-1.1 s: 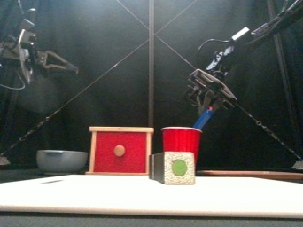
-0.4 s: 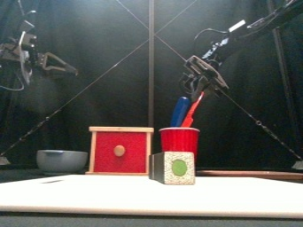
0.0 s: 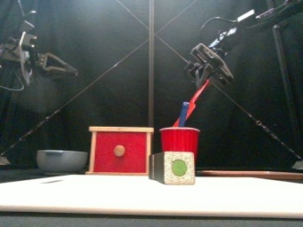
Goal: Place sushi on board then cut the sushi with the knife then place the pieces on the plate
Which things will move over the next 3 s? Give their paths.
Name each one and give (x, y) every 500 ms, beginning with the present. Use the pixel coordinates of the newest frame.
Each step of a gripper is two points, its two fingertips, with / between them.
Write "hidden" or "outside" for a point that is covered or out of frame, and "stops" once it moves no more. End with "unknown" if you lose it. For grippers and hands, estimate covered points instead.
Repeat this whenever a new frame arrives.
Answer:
red plastic knife: (187, 110) (198, 99) (188, 88) (174, 79) (163, 72) (160, 72) (156, 71)
blue plastic utensil: (181, 134) (188, 136) stops
left gripper: (77, 72)/(76, 75) (77, 72)/(76, 75) (81, 63)/(81, 70) (87, 52)/(89, 64) (95, 48)/(98, 64) (109, 57)/(111, 74) (123, 66)/(123, 84)
right gripper: (202, 87)/(197, 88) (216, 77)/(211, 78) (213, 69)/(208, 69) (205, 63)/(201, 60) (199, 58)/(195, 55) (195, 58)/(192, 55) (192, 57)/(189, 54)

